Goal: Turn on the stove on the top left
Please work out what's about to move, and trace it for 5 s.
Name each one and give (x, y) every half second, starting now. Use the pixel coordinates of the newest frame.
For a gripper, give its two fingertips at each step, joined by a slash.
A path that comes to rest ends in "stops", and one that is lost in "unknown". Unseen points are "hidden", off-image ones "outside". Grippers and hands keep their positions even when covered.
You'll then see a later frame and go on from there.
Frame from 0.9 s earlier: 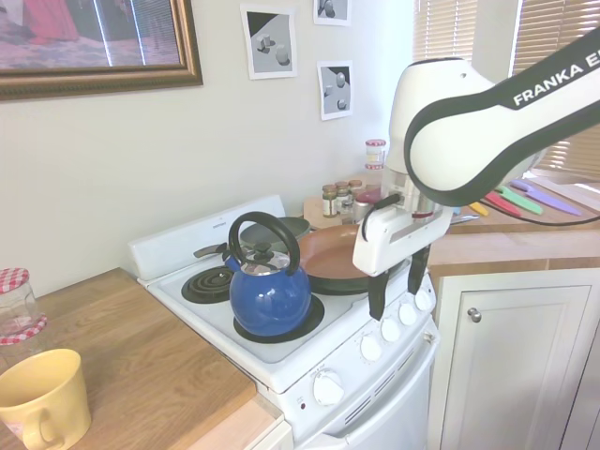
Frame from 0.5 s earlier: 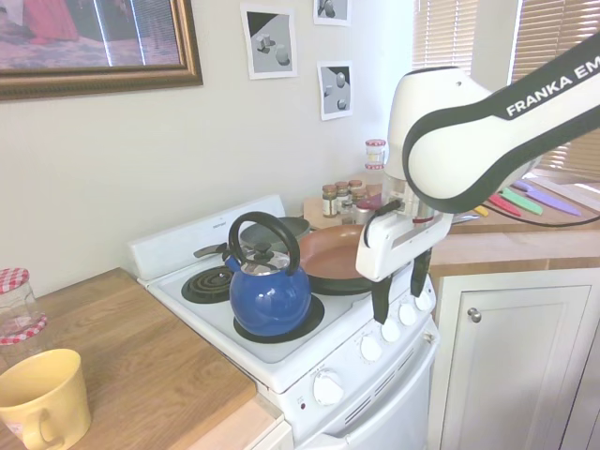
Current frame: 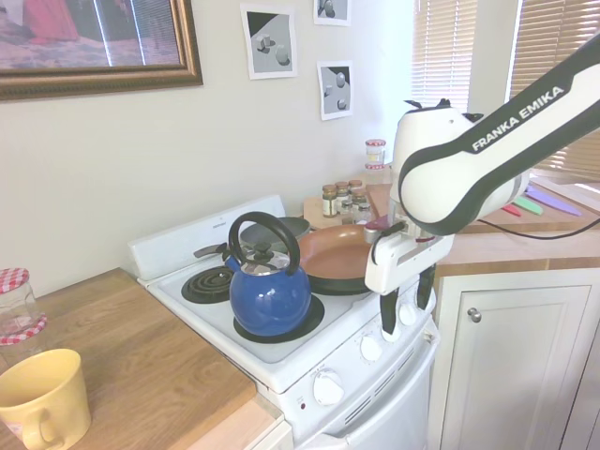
robot gripper: (389, 333)/(422, 308) (397, 341)/(422, 322) (403, 330)/(418, 318) (403, 323)/(410, 318) (400, 323)/(406, 320) (399, 327)/(404, 323) (395, 323)/(400, 320) (391, 327)/(397, 323) (388, 331)/(394, 327) (387, 335)/(391, 332) (390, 340)/(395, 337)

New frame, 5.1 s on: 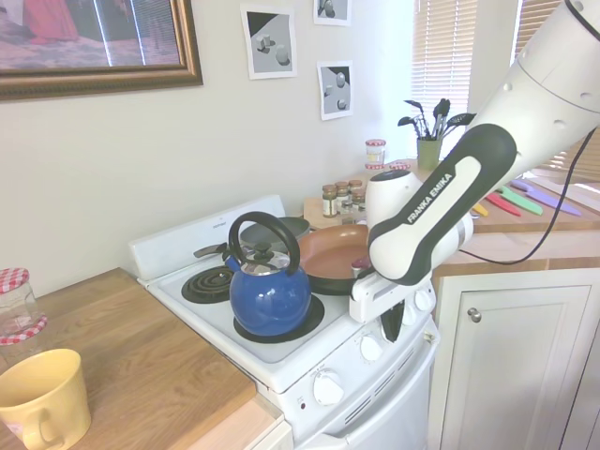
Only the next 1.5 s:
robot gripper: (391, 341)/(396, 338) (391, 341)/(396, 338) (390, 333)/(395, 330) (389, 326)/(396, 323)

